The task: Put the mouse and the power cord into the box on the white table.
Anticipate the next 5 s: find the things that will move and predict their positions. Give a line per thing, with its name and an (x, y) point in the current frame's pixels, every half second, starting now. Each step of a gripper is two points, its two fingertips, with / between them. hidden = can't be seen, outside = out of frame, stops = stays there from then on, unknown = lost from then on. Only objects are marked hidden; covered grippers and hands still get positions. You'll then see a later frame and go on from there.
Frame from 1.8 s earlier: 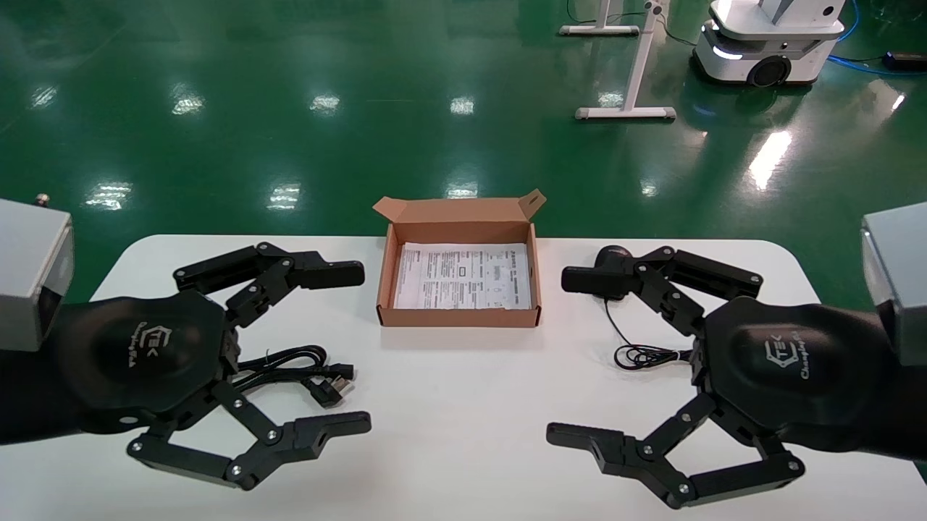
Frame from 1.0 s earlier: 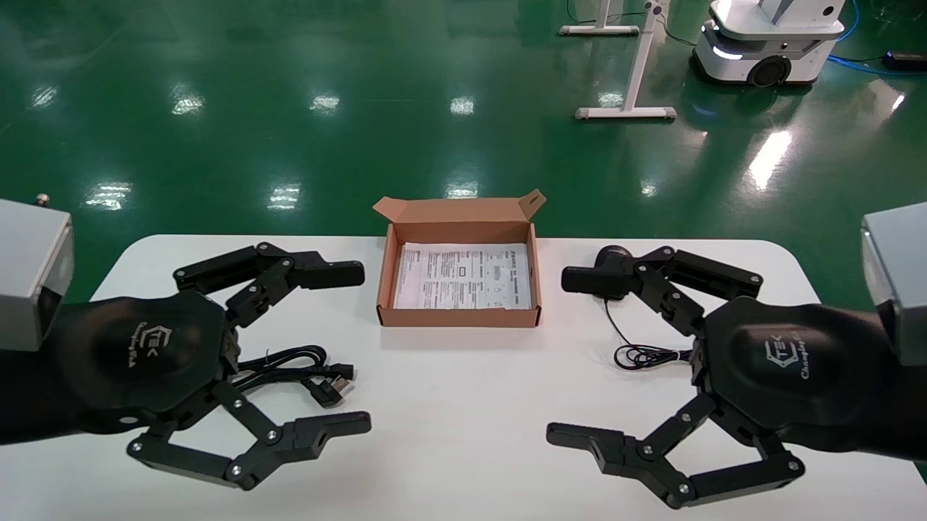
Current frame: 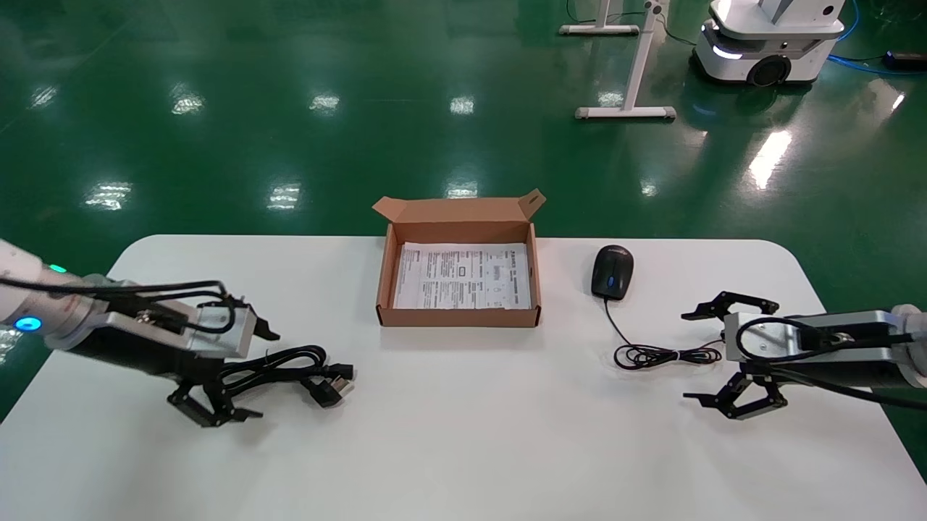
black wired mouse: (613, 272) (613, 272) (613, 272) (610, 269) (596, 262) (536, 243) (476, 224) (447, 246) (453, 260) (466, 258) (468, 258)
black bundled power cord: (285, 375) (285, 375) (285, 375) (287, 373) (292, 344) (311, 205) (331, 65) (303, 57) (282, 103) (297, 142) (440, 204)
robot's left gripper: (259, 406)/(276, 346) (255, 396)/(269, 339) (253, 397)/(267, 343) (260, 390)/(270, 350) (266, 378)/(270, 361) (265, 287)/(266, 280) (292, 89)/(291, 80) (270, 74)/(268, 66) (250, 107)/(249, 99) (288, 147)/(288, 139) (404, 200)/(404, 193)
robot's right gripper: (689, 380)/(688, 319) (690, 367)/(688, 310) (686, 364)/(686, 310) (682, 357)/(682, 317) (679, 344)/(679, 327) (670, 235)/(671, 229) (576, 136)/(576, 130) (485, 197)/(485, 192) (478, 230)/(477, 225) (494, 211)/(494, 200) (630, 173)/(635, 142)

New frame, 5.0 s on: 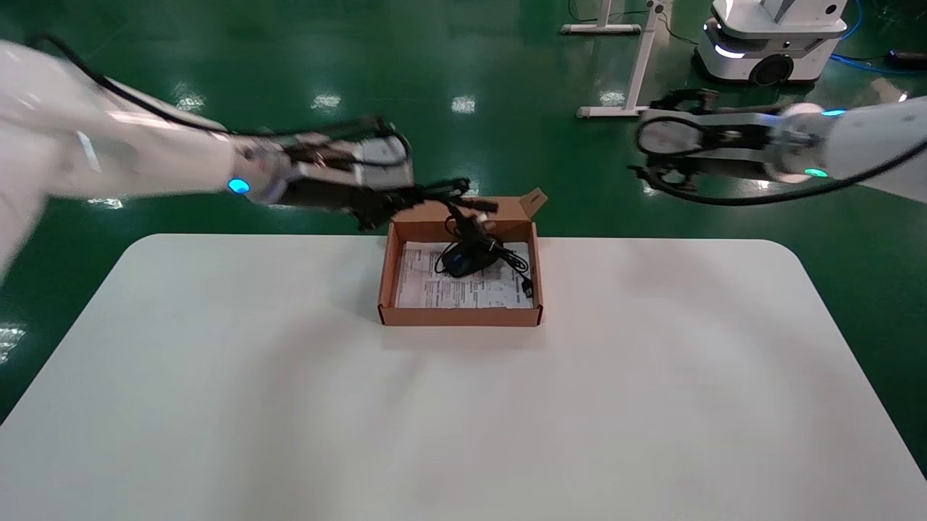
black bundled power cord: (440, 204) (464, 256) (459, 271) stops
robot's left gripper: (404, 200)/(404, 193) (448, 244)/(448, 238) (451, 261)/(451, 252) (462, 271)/(457, 246) (451, 280)/(435, 229) (414, 305)/(395, 231) (356, 391)/(352, 279) (340, 423)/(342, 298) (345, 412)/(345, 292) stops
robot's right gripper: (630, 173)/(635, 142) (705, 212)/(716, 160) (697, 216)/(713, 157) (642, 220)/(666, 160) (603, 233)/(632, 169) (582, 280)/(607, 202) (576, 399)/(584, 284) (577, 427)/(581, 303) (578, 417)/(584, 297) stops

